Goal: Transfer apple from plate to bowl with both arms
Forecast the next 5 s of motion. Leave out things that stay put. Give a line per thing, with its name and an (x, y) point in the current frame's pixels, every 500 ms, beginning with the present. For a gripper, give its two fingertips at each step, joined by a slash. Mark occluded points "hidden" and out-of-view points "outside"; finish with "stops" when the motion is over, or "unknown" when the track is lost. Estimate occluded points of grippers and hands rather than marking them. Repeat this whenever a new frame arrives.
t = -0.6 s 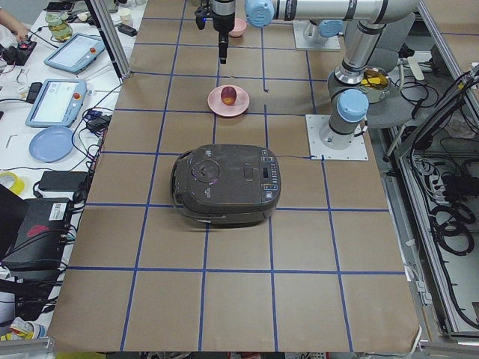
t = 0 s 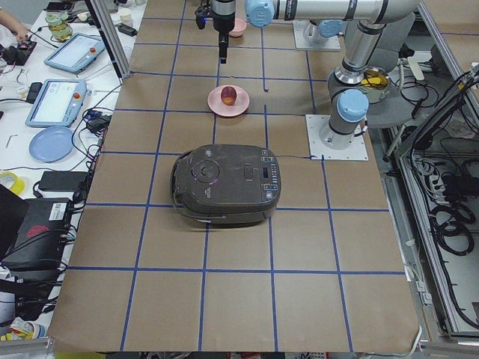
red apple: (228, 95) (228, 95) (228, 95) (228, 95) (228, 95) (228, 95) (228, 95) (228, 94) (227, 91) (226, 87) (226, 80)
small pink bowl: (237, 28) (237, 28) (237, 28) (237, 28) hidden hidden hidden (236, 29) (236, 38) (235, 48) (234, 55)
left gripper: (223, 64)/(223, 58) (223, 64)/(223, 58) (223, 64)/(223, 58) (224, 64)/(224, 58) (225, 70)/(225, 63) (225, 81)/(225, 74) (225, 91)/(225, 83) (225, 98)/(225, 89) (225, 94)/(225, 86) (225, 91)/(225, 83) (226, 85)/(226, 77)
right gripper: outside outside outside outside outside outside (233, 22)/(233, 17) (233, 24)/(233, 20) (232, 33)/(232, 29) (232, 42)/(232, 39) (231, 48)/(231, 46)

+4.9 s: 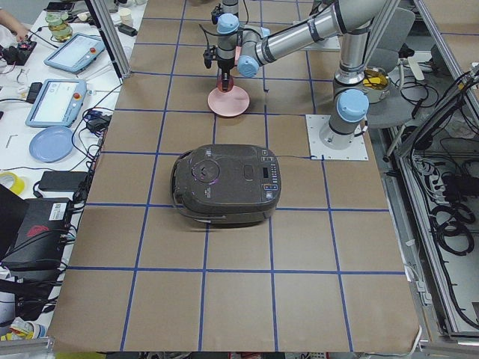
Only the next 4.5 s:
red apple: (225, 84) (227, 71) (228, 58) (229, 47) (231, 49) (232, 52) stops
left gripper: (225, 89)/(225, 81) (227, 76)/(227, 68) (229, 63)/(228, 55) (230, 52)/(229, 44) (230, 53)/(229, 46) (229, 54)/(230, 47) (228, 55)/(229, 49) (225, 57)/(226, 51) (222, 59)/(223, 52) (221, 60)/(221, 53)

